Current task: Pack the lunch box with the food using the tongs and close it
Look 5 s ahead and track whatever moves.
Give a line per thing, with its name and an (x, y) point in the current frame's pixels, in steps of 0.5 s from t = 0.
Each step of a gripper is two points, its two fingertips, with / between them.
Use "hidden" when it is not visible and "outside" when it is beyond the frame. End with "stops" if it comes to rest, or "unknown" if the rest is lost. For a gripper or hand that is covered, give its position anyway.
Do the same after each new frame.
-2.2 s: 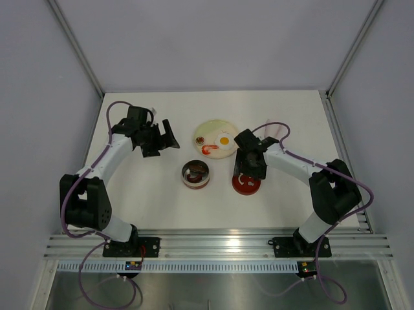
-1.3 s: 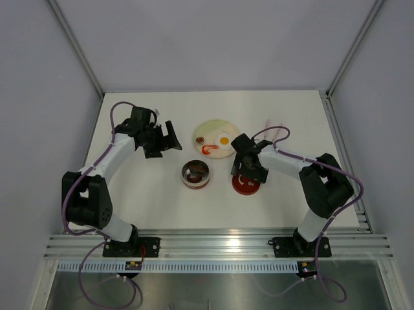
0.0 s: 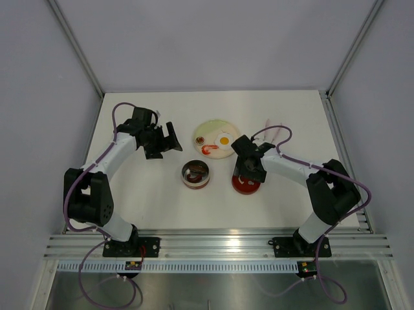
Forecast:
robot's left gripper: (163, 156)/(181, 149) (163, 156)/(181, 149) (180, 157)/(197, 153) (191, 160)/(204, 156) (204, 158)/(208, 156) stops
robot's right gripper: (240, 176)/(255, 180) (240, 176)/(256, 178) (238, 175)/(254, 176) (233, 172)/(250, 171) (232, 172)/(249, 172) (234, 175)/(248, 176) (238, 175)/(248, 176) (234, 172)/(252, 173) (234, 172)/(251, 173) (236, 171)/(247, 171) (239, 164)/(257, 166)

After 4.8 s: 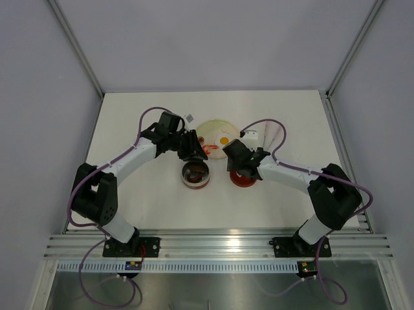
red round lid: (243, 175) (243, 175) (241, 172) (238, 172) (239, 173) (236, 175) (233, 174) (234, 174) (234, 174) (232, 173) (236, 169)
robot's left gripper: (203, 159)/(208, 158) (203, 159)/(208, 158) (203, 160)/(208, 158) (202, 161)/(206, 159) (199, 162)/(204, 160) (199, 162)/(204, 160) (193, 159)/(197, 157) (179, 163)/(184, 161) (180, 168)/(184, 166) (181, 170)/(185, 167) (186, 172)/(190, 169)
robot's right gripper: (235, 165)/(252, 166) (237, 169)/(255, 172) (237, 169)/(249, 171) (238, 170)/(251, 171) (233, 171)/(250, 168) (229, 177)/(244, 171) (229, 175)/(241, 171) (231, 176)/(242, 172) (229, 176)/(243, 172) (229, 173)/(239, 170) (233, 170)/(244, 167)

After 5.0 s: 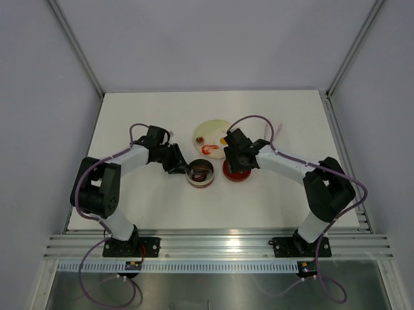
red round lid: (237, 169) (220, 160) (212, 167) (207, 170) (203, 170) (202, 169) (204, 170) (204, 170) (205, 170) (204, 173) (203, 178)
round steel lunch box with food: (200, 173) (204, 173) (204, 173) (204, 173) (203, 173) (203, 173) (205, 174) (204, 174) (205, 173) (204, 176) (203, 181)
robot's left gripper: (186, 172)/(190, 169) (190, 174)/(194, 172) (185, 162)/(190, 160) (179, 160)/(184, 157) (179, 160)/(183, 158) (179, 161)/(183, 158) (179, 161)/(183, 158) (179, 163)/(183, 160) (187, 163)/(191, 160) (192, 168)/(195, 165) (190, 173)/(193, 170)
robot's right gripper: (233, 170)/(244, 167) (217, 161)/(228, 157) (208, 169)/(220, 165) (203, 173)/(214, 169) (200, 174)/(211, 169) (200, 173)/(211, 168) (201, 173)/(212, 168) (201, 173)/(212, 169) (201, 172)/(212, 169) (202, 176)/(211, 173) (206, 178)/(211, 176)

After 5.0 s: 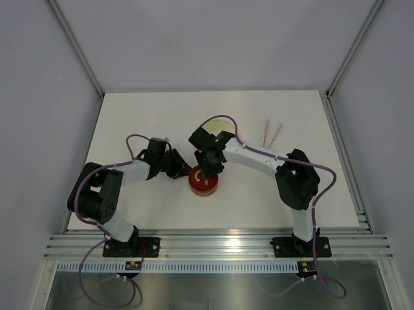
robot's left gripper: (190, 173)/(193, 170) (188, 179)/(191, 176) (187, 171)/(191, 168) (190, 172)/(194, 169) (191, 172)/(195, 169) (192, 173)/(196, 170) (185, 169)/(189, 166) (178, 156)/(182, 154) (177, 163)/(182, 160) (176, 163)/(180, 160) (173, 161)/(177, 159)
robot's right gripper: (206, 178)/(211, 176) (209, 172)/(214, 172) (202, 177)/(217, 168) (203, 182)/(215, 170) (203, 180)/(210, 173) (204, 177)/(206, 176) (206, 175)/(208, 174) (207, 170)/(207, 170) (210, 168)/(210, 168) (198, 175)/(198, 175) (199, 174)/(199, 174)

